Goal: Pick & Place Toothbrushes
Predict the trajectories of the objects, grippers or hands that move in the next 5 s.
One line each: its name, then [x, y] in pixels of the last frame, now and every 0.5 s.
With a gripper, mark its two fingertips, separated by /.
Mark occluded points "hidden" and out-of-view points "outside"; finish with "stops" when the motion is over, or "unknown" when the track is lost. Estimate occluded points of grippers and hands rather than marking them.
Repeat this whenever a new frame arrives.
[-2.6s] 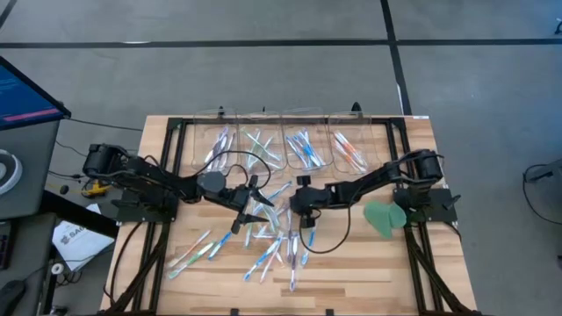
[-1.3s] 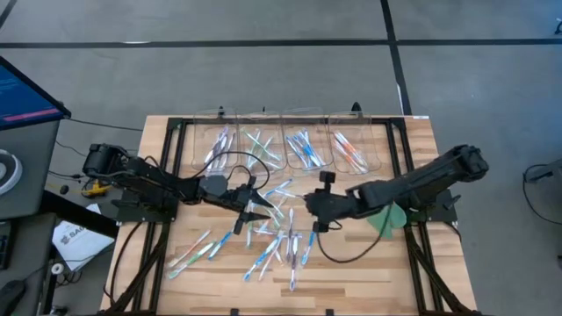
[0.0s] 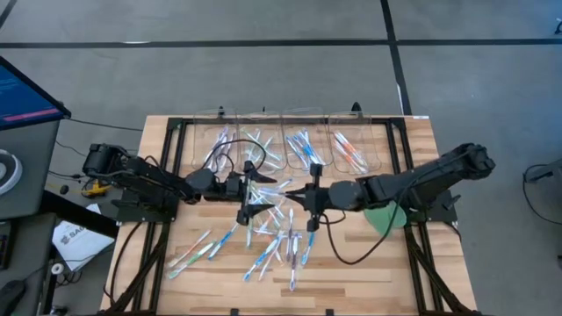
wrapped purple toothbrush: [271, 191] [265, 191] [265, 185] [265, 183] [264, 180] [252, 170] [226, 148] [218, 144] [219, 147] [220, 150] [220, 152]
robot's left gripper: [277, 183]/[276, 205] [276, 172]/[276, 193] [276, 172]/[276, 193] [276, 173]/[277, 185] [276, 178]/[276, 179] [272, 180]/[272, 181] [225, 140]/[226, 141] [221, 133]/[222, 134] [224, 138]/[227, 142] [222, 136]/[228, 145] [225, 140]/[231, 149]
robot's right gripper: [286, 194]/[286, 194] [278, 194]/[278, 193] [278, 186]/[278, 185] [278, 184]/[278, 184] [278, 187]/[279, 180] [296, 186]/[304, 172] [311, 199]/[319, 187] [311, 190]/[320, 178] [309, 193]/[317, 180] stops

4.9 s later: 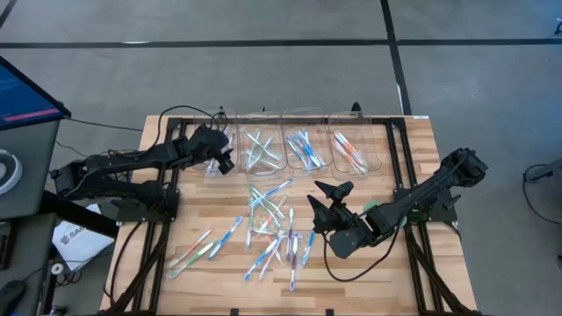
robot's left gripper: [225, 140]/[232, 149] [222, 139]/[229, 147] [220, 143]/[226, 149] [220, 146]/[228, 153] [220, 146]/[227, 153] [217, 152]/[223, 160] [216, 152]/[222, 161] [215, 153]/[222, 161] [211, 149]/[219, 157] [223, 171]/[226, 181] [229, 191]/[230, 203]
robot's right gripper: [308, 195]/[315, 182] [308, 194]/[315, 181] [306, 194]/[313, 181] [306, 195]/[313, 181] [308, 194]/[315, 181] [309, 194]/[315, 181] [308, 195]/[315, 182] [308, 195]/[315, 182] [310, 195]/[316, 181] [302, 222]/[301, 206] [314, 237]/[312, 221]

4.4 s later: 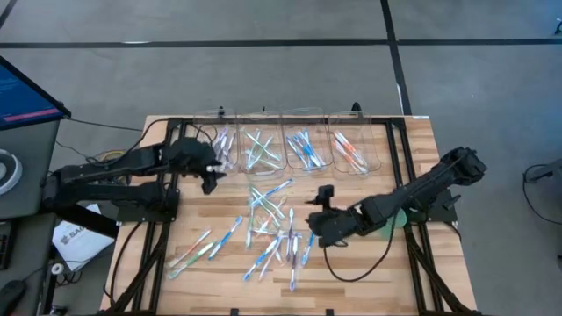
wrapped blue toothbrush: [309, 243] [309, 243] [309, 243] [309, 243] [313, 232] [313, 210] [306, 171] [301, 142] [304, 150] stops
wrapped purple toothbrush: [293, 262] [293, 262] [293, 262] [293, 262] [286, 253] [282, 248] stops
wrapped blue toothbrush: [262, 259] [262, 259] [262, 259] [262, 259] [253, 259] [249, 259] stops
robot's left gripper: [222, 165]/[226, 175] [228, 189]/[230, 200] [232, 196]/[234, 207] [237, 200]/[237, 212] [238, 201]/[238, 213] [235, 205]/[235, 216] [238, 207]/[239, 217] [238, 215]/[238, 226] [237, 219]/[236, 230] stops
robot's right gripper: [305, 218]/[305, 202] [308, 232]/[308, 216] [314, 246]/[307, 231] [318, 242]/[310, 230] [319, 235]/[319, 234] [328, 212]/[328, 212] [309, 147]/[309, 147] [303, 148]/[305, 146] [301, 146]/[310, 140] [306, 172]/[313, 161] [311, 219]/[313, 204]

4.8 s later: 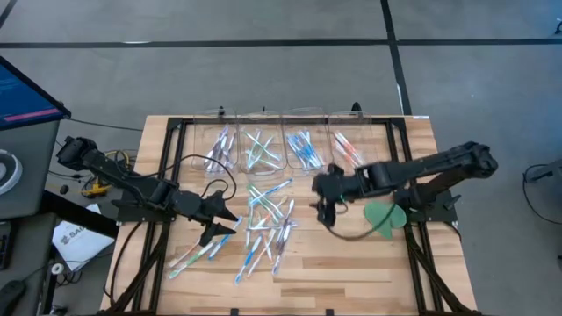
wrapped pale purple toothbrush: [271, 227] [271, 227] [272, 227] [273, 227] [273, 227] [273, 227] [275, 224] [277, 220] [270, 199] [257, 172] [255, 173]
wrapped purple toothbrush: [282, 248] [282, 248] [282, 249] [282, 250] [282, 251] [282, 251] [284, 252] [288, 254] [291, 256] stops
wrapped purple toothbrush: [284, 224] [284, 224] [285, 225] [286, 227] [286, 227] [286, 227] [290, 228] [295, 230] [300, 232] stops
robot's left gripper: [238, 221]/[236, 232] [245, 225]/[242, 236] [254, 228]/[251, 238] [254, 227]/[252, 237] [254, 221]/[253, 231] [253, 222]/[252, 230] [253, 225]/[253, 228] [253, 229]/[253, 229] [252, 208]/[252, 208] [229, 168]/[229, 168] [235, 183]/[235, 183]
robot's right gripper: [309, 205]/[313, 191] [310, 226]/[311, 211] [310, 228]/[311, 213] [310, 228]/[310, 213] [310, 228]/[310, 213] [309, 228]/[309, 213] [309, 228]/[309, 213] [309, 228]/[309, 214] [309, 230]/[309, 215] [310, 234]/[310, 219] [311, 235]/[310, 220]

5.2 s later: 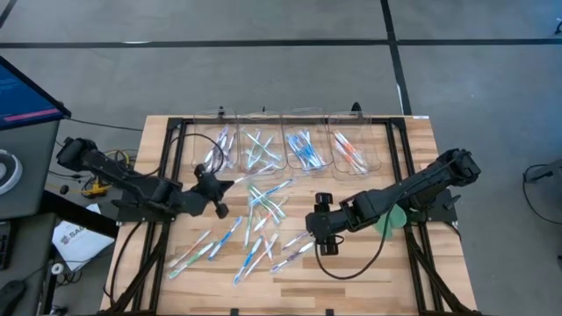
wrapped pale purple toothbrush: [255, 173] [245, 162] [225, 150] [218, 150] stops
robot's left gripper: [234, 181]/[234, 181] [225, 170]/[225, 170] [208, 161]/[208, 161] [200, 158]/[200, 158] [200, 157]/[207, 160] [223, 169]/[228, 178] [214, 227]/[213, 236] [205, 236]/[206, 243] [203, 234]/[204, 239] [204, 232]/[205, 237] [209, 236]/[209, 238]

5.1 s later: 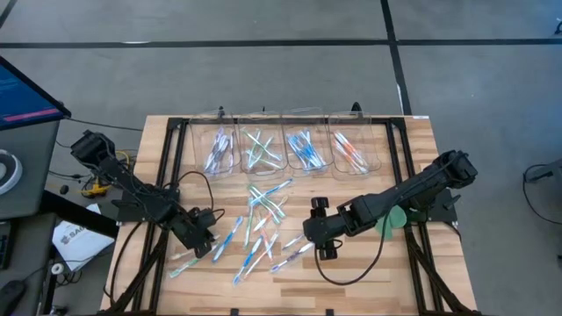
wrapped orange toothbrush: [195, 249] [198, 247] [198, 247] [211, 237] [223, 228] [232, 224] [240, 219] [249, 215] [249, 214] [250, 204] [251, 202]
robot's left gripper: [209, 237]/[209, 238] [213, 236]/[213, 236] [214, 237]/[214, 237] [217, 235]/[217, 235] [236, 226]/[236, 226] [254, 223]/[254, 223] [262, 212]/[262, 212] [265, 212]/[265, 212] [265, 211]/[265, 211] [265, 200]/[265, 201] [266, 198]/[266, 198]
robot's right gripper: [309, 240]/[306, 225] [309, 240]/[306, 225] [309, 240]/[306, 225] [308, 240]/[306, 225] [299, 243]/[295, 227] [274, 239]/[271, 222] [270, 233]/[267, 216] [266, 230]/[262, 213] [264, 227]/[260, 209] [261, 219]/[259, 202] [251, 213]/[250, 204]

